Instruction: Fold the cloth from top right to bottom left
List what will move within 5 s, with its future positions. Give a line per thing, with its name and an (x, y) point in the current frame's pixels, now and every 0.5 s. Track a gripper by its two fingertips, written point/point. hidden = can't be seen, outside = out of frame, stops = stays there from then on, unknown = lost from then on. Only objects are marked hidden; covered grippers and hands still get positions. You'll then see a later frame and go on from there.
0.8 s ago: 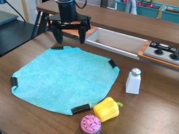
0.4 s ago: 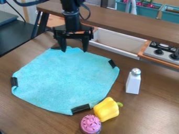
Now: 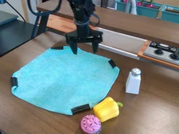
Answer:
turquoise cloth with black tape: (65, 79) (65, 79) (65, 79) (65, 79) (65, 79) (65, 79) (66, 79) (65, 79) (64, 79) (58, 79) (52, 80)
black robot gripper: (76, 55)/(95, 54) (90, 62)/(109, 62) (102, 68)/(119, 69) (108, 69)/(125, 69) (110, 68)/(127, 67) (109, 69)/(124, 68) (109, 67)/(118, 67) (105, 67)/(110, 66) (92, 55)/(96, 53) (69, 46)/(73, 44) (46, 49)/(50, 47)

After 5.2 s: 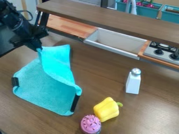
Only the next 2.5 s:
turquoise cloth with black tape: (50, 80) (48, 80) (41, 80) (37, 81) (34, 83) (34, 83)
black robot gripper: (37, 51)/(42, 50) (30, 57)/(34, 55) (20, 57)/(25, 55) (11, 63)/(17, 60) (3, 67)/(13, 64) (1, 71)/(20, 64)

